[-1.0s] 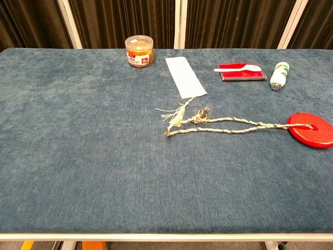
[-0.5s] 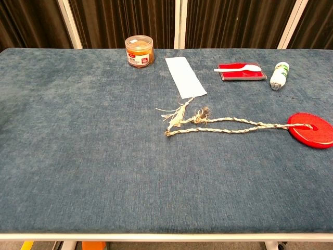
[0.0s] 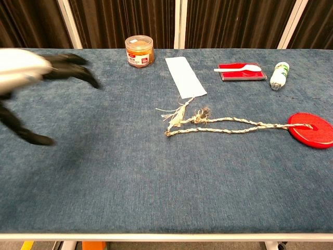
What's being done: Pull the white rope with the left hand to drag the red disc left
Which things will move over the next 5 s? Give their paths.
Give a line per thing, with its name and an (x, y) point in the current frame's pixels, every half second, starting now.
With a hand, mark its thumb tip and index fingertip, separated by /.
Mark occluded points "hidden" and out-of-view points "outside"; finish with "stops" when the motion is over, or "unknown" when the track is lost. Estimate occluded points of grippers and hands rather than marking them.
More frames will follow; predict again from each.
red disc: (312, 130) (312, 130) (312, 130) (305, 130) (289, 128) (245, 126) (160, 121) (77, 115) (55, 114) stops
white braided rope: (229, 124) (229, 124) (229, 124) (221, 123) (202, 120) (160, 119) (78, 100) (31, 102) (17, 105) (17, 113) (23, 119)
white and black robot hand: (53, 143)/(99, 87) (136, 157)/(186, 118) (143, 158)/(188, 127) (136, 152)/(177, 126) (114, 141)/(150, 121) (91, 125)/(97, 117) (17, 82)/(17, 77) outside outside outside outside

